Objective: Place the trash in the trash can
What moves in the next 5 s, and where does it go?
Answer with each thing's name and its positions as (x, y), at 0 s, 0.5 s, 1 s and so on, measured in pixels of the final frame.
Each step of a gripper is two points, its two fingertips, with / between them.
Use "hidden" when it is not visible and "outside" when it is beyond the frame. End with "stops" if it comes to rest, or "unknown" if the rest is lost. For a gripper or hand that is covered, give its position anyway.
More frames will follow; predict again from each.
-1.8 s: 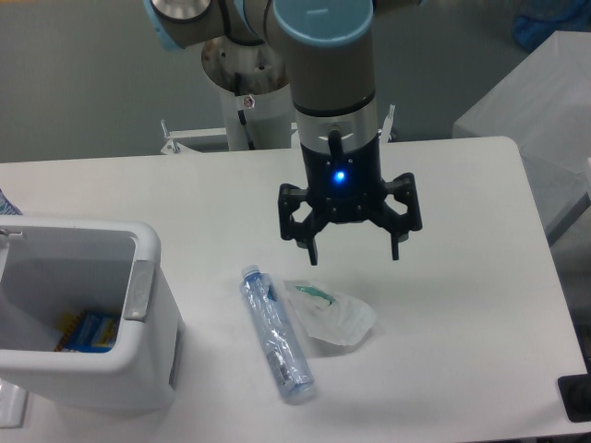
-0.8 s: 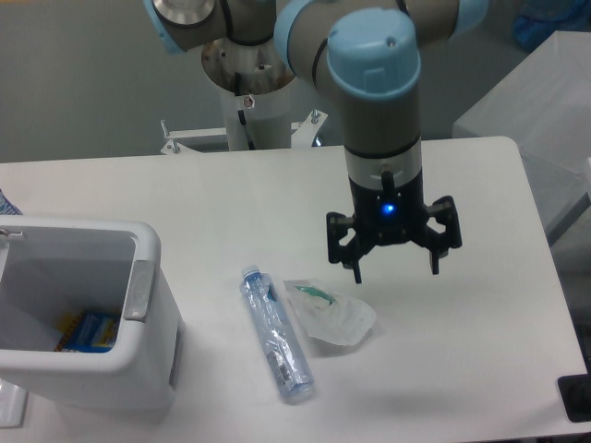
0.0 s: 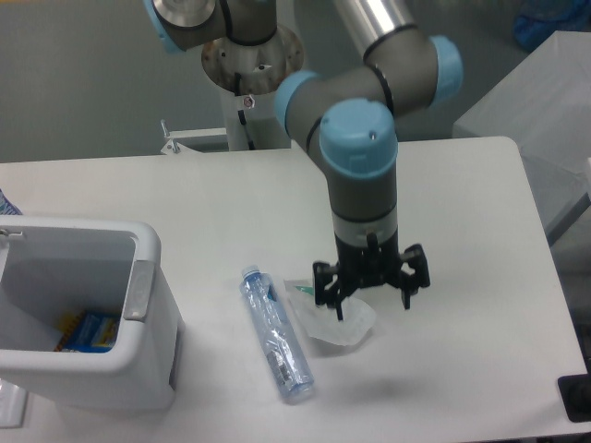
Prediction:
clear plastic bottle: (277, 335) (277, 335) (277, 335) (277, 335) (277, 335) (277, 335) (285, 333) (286, 333) (286, 333) (287, 334) (289, 348)
gripper: (403, 302)/(342, 311) (390, 347)/(334, 361) (346, 377)/(292, 386) (327, 384)/(274, 393) (322, 382)/(271, 390) (317, 382)/(273, 390) (312, 383)/(275, 389) (312, 383)/(276, 388) (311, 384)/(277, 389) (311, 384)/(278, 389) (311, 397)/(275, 402)

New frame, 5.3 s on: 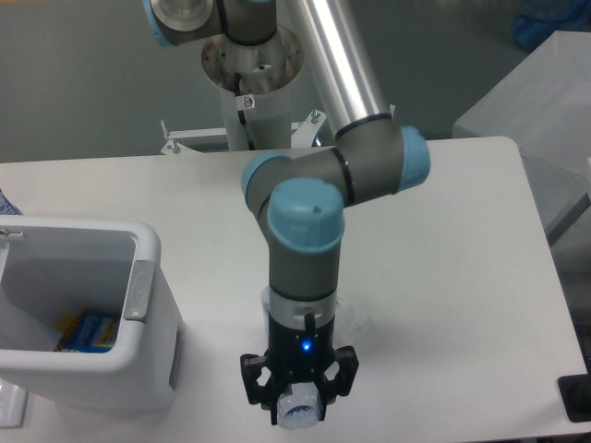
clear plastic bottle: (291, 358) (312, 368) (247, 316) (117, 295) (42, 291) (45, 301) (53, 308) (69, 303) (71, 305) (83, 311) (94, 316)
gripper: (316, 415)/(276, 419) (350, 433)/(297, 433) (279, 376)/(215, 369) (86, 319)/(16, 302) outside (4, 379)/outside (74, 358)/outside (295, 335)/(219, 333) (367, 321)/(308, 328) (372, 290)/(321, 302) (360, 293)/(312, 305)

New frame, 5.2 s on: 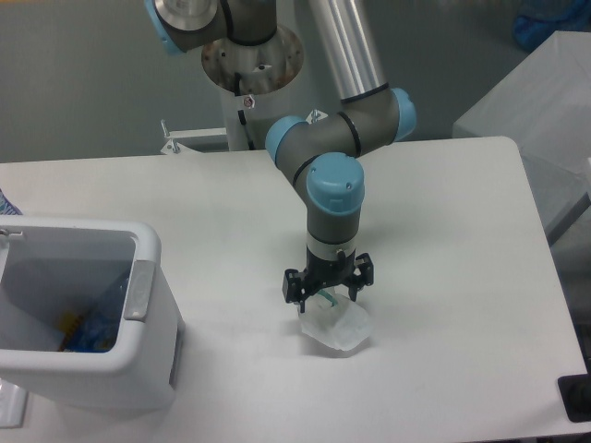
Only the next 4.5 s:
white plastic bag with green print: (332, 317) (327, 326) (320, 331) (314, 337) (257, 318) (182, 294) (66, 268) (50, 279) (67, 313) (87, 338)
gripper: (350, 299)/(304, 309) (337, 304)/(305, 310) (328, 309)/(317, 311) (333, 319)/(329, 320) (330, 320)/(325, 320) (214, 276)/(203, 274) (55, 262)/(45, 258) (53, 279)/(45, 275) (86, 297)/(20, 262) (185, 301)/(103, 274)

